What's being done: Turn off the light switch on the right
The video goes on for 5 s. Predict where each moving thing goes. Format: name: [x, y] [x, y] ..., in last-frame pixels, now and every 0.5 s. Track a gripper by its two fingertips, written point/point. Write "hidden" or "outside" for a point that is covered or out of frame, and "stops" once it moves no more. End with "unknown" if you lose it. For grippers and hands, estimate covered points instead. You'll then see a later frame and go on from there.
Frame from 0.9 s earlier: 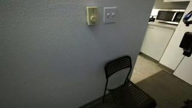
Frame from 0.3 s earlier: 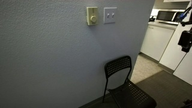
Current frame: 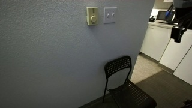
black two-finger gripper: [176, 41]/[181, 28] [164, 33]/[165, 20] [162, 33]/[163, 19] [149, 26]/[151, 13] [137, 22]/[138, 10] [131, 21]/[129, 10] [127, 18]/[122, 8] [122, 19]/[117, 9] [121, 20]/[116, 10] [120, 21]/[115, 11] [119, 22]/[114, 13]

